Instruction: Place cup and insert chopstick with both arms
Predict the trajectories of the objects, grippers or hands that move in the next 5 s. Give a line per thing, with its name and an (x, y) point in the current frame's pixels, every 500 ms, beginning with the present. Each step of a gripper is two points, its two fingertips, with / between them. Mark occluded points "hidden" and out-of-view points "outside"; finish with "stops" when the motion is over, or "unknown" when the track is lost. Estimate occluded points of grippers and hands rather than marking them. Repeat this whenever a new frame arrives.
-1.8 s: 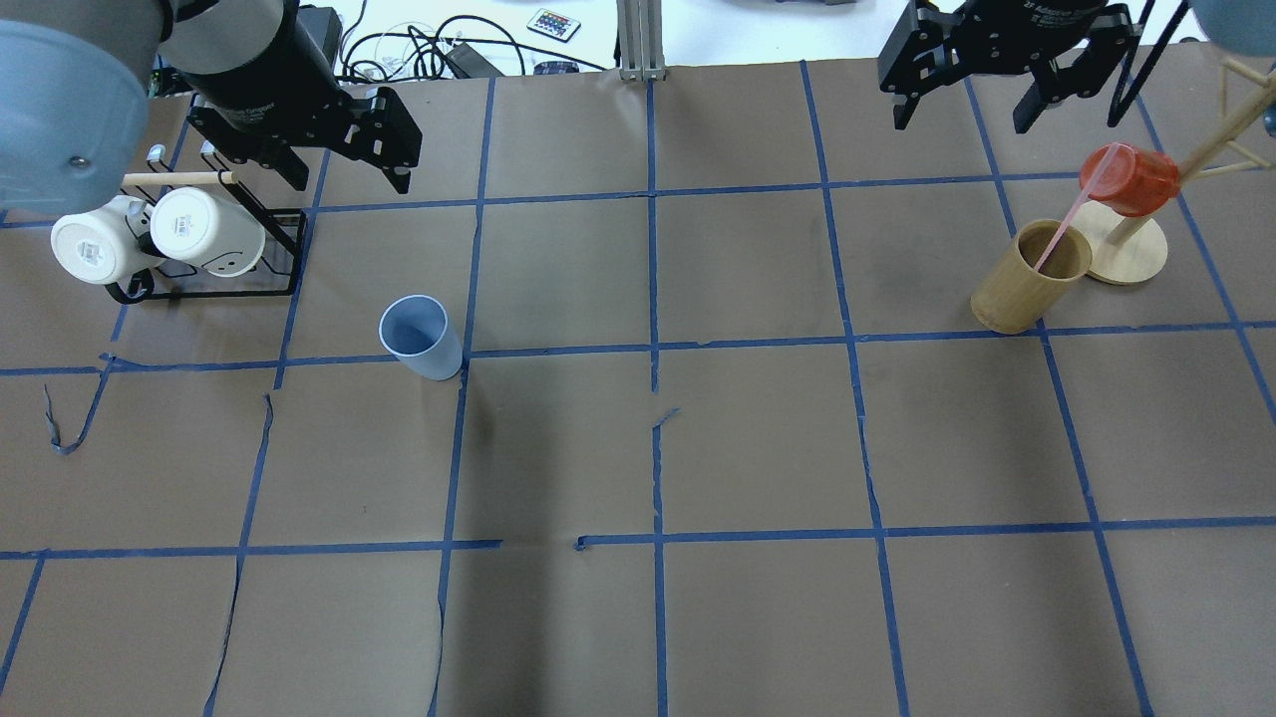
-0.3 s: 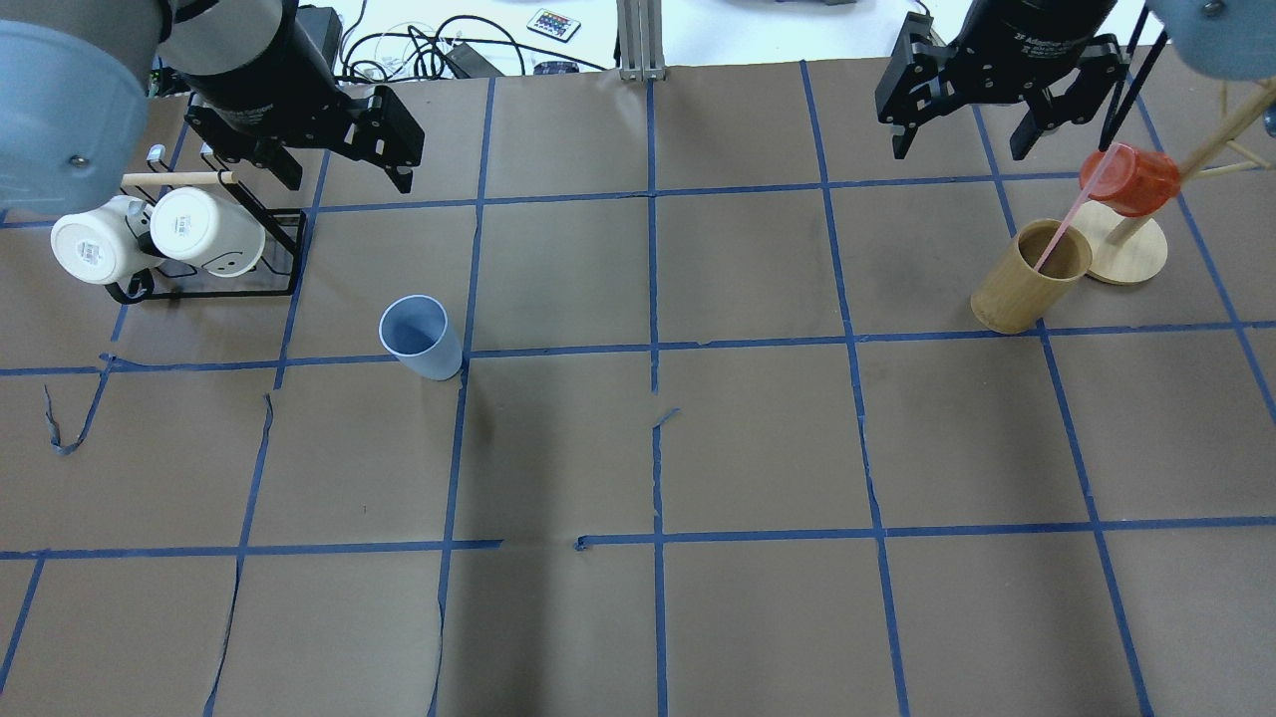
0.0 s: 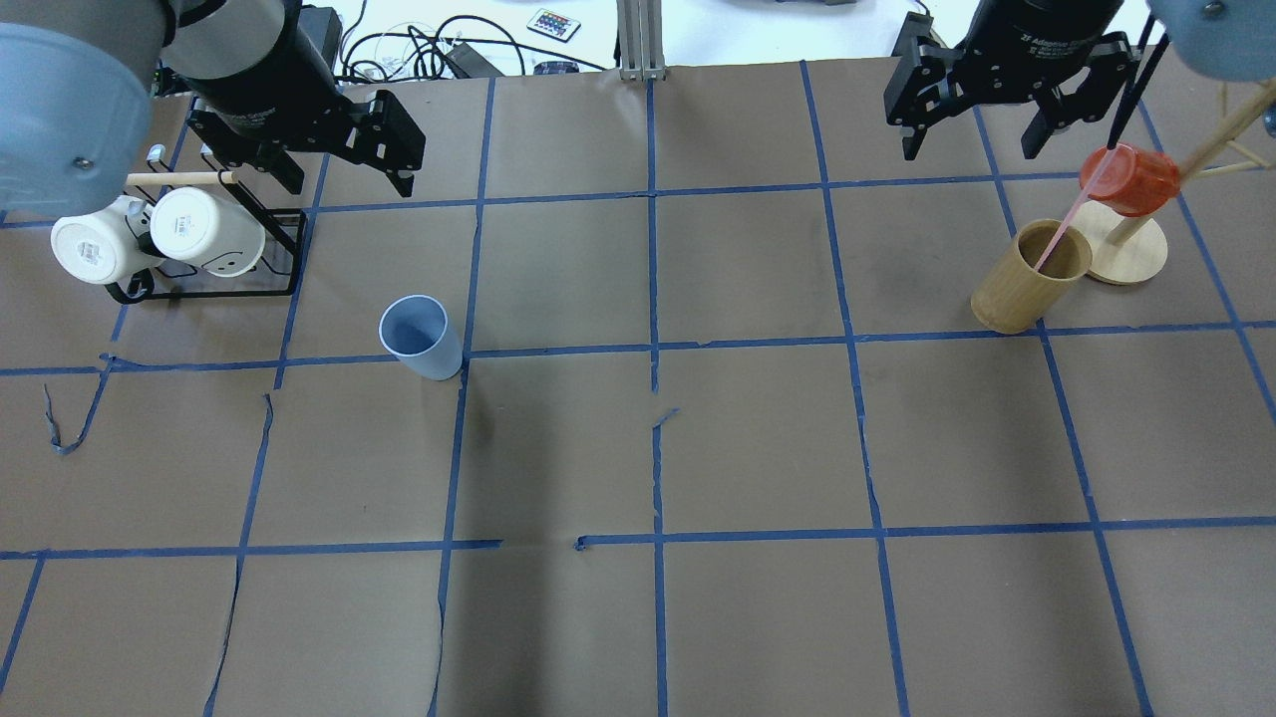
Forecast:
light blue cup: (421, 337) (421, 337) (421, 337) (421, 337) (421, 337) (421, 337) (426, 337) (474, 327) (573, 313) (642, 310) (649, 311)
robot's left gripper: (303, 186)/(403, 187) (308, 205)/(406, 206) (303, 206)/(401, 207) (277, 243)/(369, 242) (308, 309)/(383, 300) (336, 338)/(404, 323) (390, 351)/(415, 345) (412, 329)/(416, 328) (550, 320)/(554, 319) (610, 317)/(614, 315) (614, 321)/(619, 320)
robot's right gripper: (910, 152)/(1019, 151) (912, 147)/(1022, 147) (916, 146)/(1026, 147) (1034, 115)/(1148, 123) (1070, 135)/(1172, 152) (1051, 166)/(1145, 183) (1045, 177)/(1130, 194) (1056, 176)/(1130, 191) (1063, 176)/(1126, 190) (1066, 172)/(1119, 186) (1077, 171)/(1104, 178)

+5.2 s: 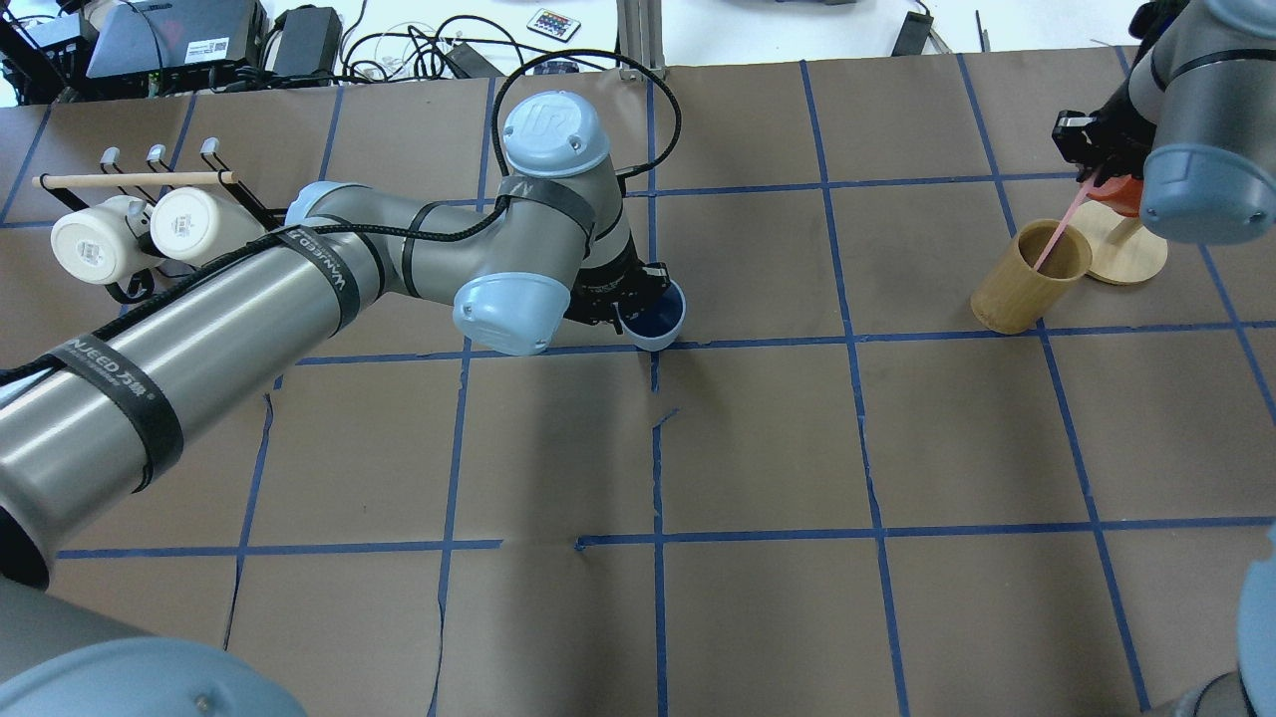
pink chopstick: (1061, 231) (1066, 238) (1078, 241) (1088, 235) (1041, 202) (993, 168) (898, 159) (774, 165) (693, 187) (676, 221) (674, 258)
bamboo holder cup: (1031, 277) (1033, 280) (1034, 299) (1037, 317) stops
robot's left gripper: (608, 321)/(634, 314) (519, 269)/(596, 255) (334, 216)/(429, 213) (291, 227)/(391, 225) stops
robot's right gripper: (1087, 173)/(1096, 176) (1094, 170)/(1102, 172) (1112, 160)/(1120, 163) (1136, 153)/(1146, 156) (1168, 116)/(1179, 119) (1071, 86)/(1081, 90) (910, 70)/(919, 74) (778, 92)/(787, 95) (711, 112)/(718, 116) (696, 124)/(703, 127) (695, 144)/(706, 150)

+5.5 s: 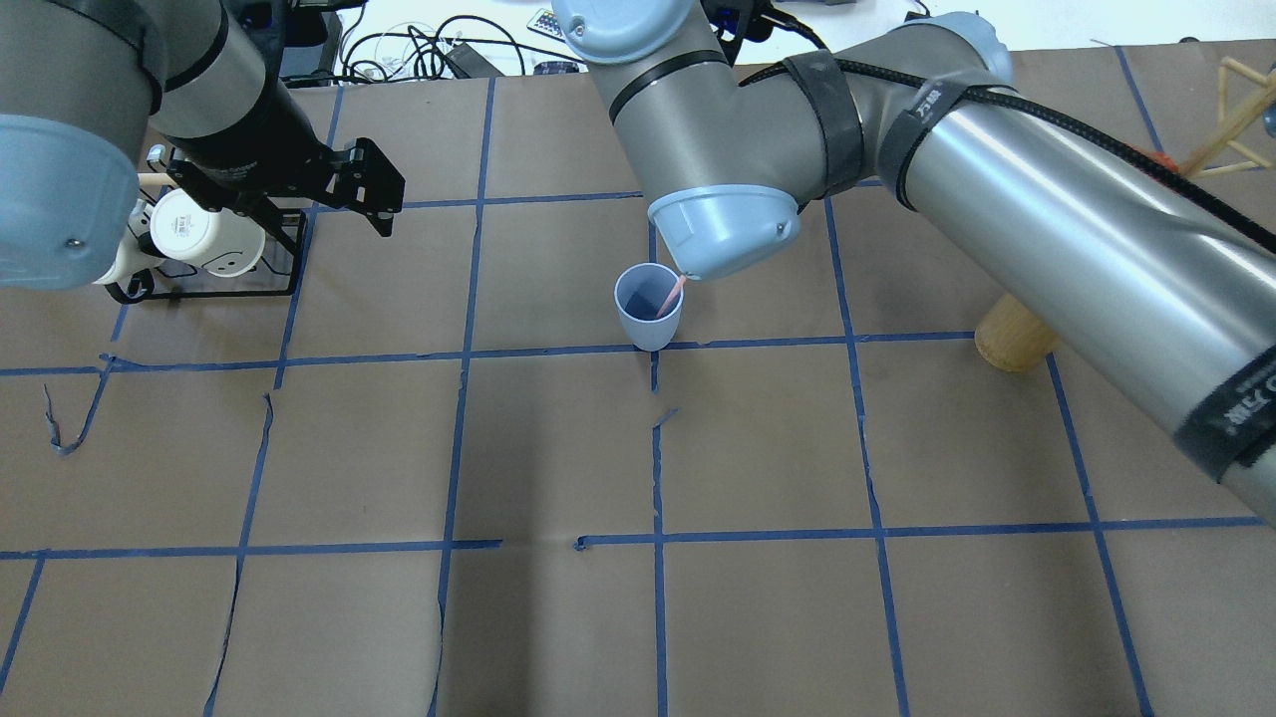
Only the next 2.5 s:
robot's right gripper: (670, 131)/(731, 161) (715, 108)/(801, 140) (823, 128)/(919, 143) (879, 178)/(979, 188) (872, 215)/(973, 216) (895, 227)/(1000, 221)

